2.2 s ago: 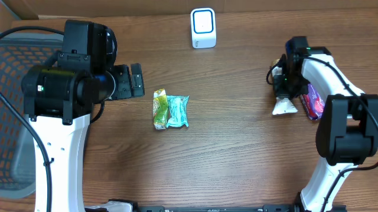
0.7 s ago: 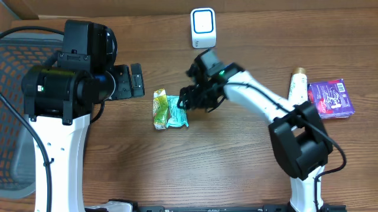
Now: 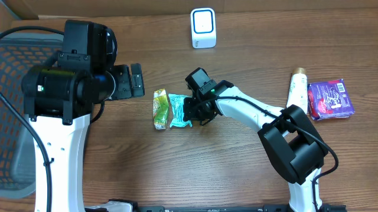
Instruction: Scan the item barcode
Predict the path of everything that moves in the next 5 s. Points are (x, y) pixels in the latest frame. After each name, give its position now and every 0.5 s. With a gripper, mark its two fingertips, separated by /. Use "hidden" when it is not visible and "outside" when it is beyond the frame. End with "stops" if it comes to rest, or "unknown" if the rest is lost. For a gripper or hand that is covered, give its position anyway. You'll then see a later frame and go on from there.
teal packet: (180, 111) (198, 101) (204, 99) (206, 95) (208, 91) (209, 89) (210, 90) (208, 91) (202, 92) (196, 93) (205, 84)
robot's right gripper: (188, 117)/(188, 117) (207, 103)/(210, 101) (221, 96)/(242, 94) (207, 103)/(222, 111) (211, 100)/(223, 104) (217, 80)/(235, 82) (213, 68)/(231, 63) (212, 84)/(228, 79) (201, 88)/(213, 87) (205, 89)/(205, 89) (211, 85)/(211, 85)

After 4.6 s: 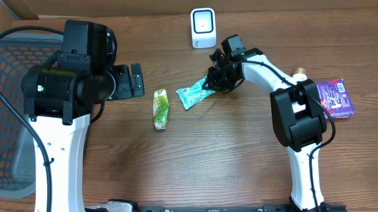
teal packet: (195, 93) (207, 82) (214, 53) (224, 34) (217, 5) (213, 6) (210, 8) (207, 9) (207, 10) (206, 11) (210, 7)
robot's right gripper: (204, 89)/(204, 89) (217, 79)/(217, 79) (228, 45)/(228, 45) (243, 25)/(243, 25) outside outside (208, 8)/(209, 8) (207, 7)/(207, 7) (206, 7)/(206, 7) (207, 9)/(208, 9) (212, 5)/(212, 5)

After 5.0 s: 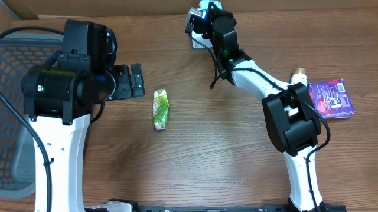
teal packet: (210, 7) (214, 7) (194, 45) (228, 72) (270, 88) (274, 97) (266, 99) stops
green and yellow pouch: (161, 110) (161, 110) (161, 110) (161, 110) (161, 110) (161, 110) (161, 110) (161, 110) (167, 111) (172, 111) (173, 110)
robot's right gripper: (212, 5)/(212, 5) (213, 7)/(213, 7) (203, 38)/(203, 38) (247, 68)/(247, 68) (290, 89)/(290, 89) (287, 81)/(309, 101) (246, 50)/(272, 64) (172, 86)/(197, 88) (167, 110)/(189, 108) (189, 105)/(213, 104) (163, 109)/(186, 103)

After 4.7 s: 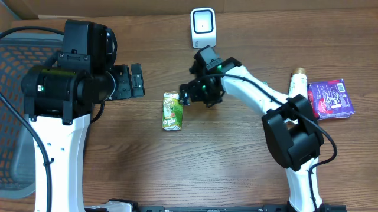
green and yellow pouch: (172, 111) (174, 110) (177, 108) (179, 107) (180, 107) (181, 106) (182, 105) (184, 104) (190, 102) (194, 100) (193, 100)
robot's right gripper: (178, 103)/(200, 101) (162, 112)/(185, 104) (173, 108)/(179, 106) (177, 103)/(182, 102) (185, 105)/(194, 104) (173, 100)/(187, 96) (183, 94)/(183, 94) (184, 93)/(184, 93) (184, 97)/(189, 98) (207, 90)/(216, 91) (192, 87)/(205, 85)

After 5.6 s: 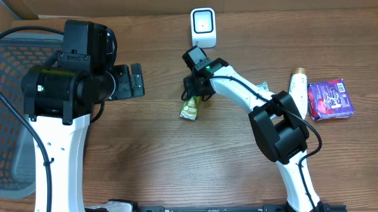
green and yellow pouch: (191, 102) (196, 102) (198, 103) (204, 76) (204, 60) (203, 56) (212, 28) (208, 20) (205, 13) (204, 9) (201, 12)
robot's right gripper: (189, 91)/(202, 89) (193, 92)/(206, 92) (195, 93)/(196, 93) (197, 64)/(198, 64) (198, 45)/(199, 45) (199, 42)/(200, 42) (226, 3)/(228, 3) outside (198, 5)/(199, 4) (194, 6)/(195, 5) (187, 13)/(188, 12)

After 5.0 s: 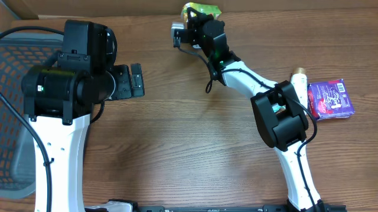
green and yellow pouch: (201, 12) (191, 15) (193, 11) (192, 14) (193, 26) (223, 84) (261, 91) (284, 95) (282, 95) (282, 95) (286, 97)
robot's right gripper: (187, 13)/(188, 12) (179, 15)/(179, 14) (181, 12)/(181, 11) (179, 16)/(179, 14) (186, 20)/(187, 18) (218, 72)/(220, 71) (269, 79)/(271, 79) (270, 83)/(295, 82) (232, 77)/(249, 74) (235, 96)/(252, 93) (256, 95)/(275, 94)

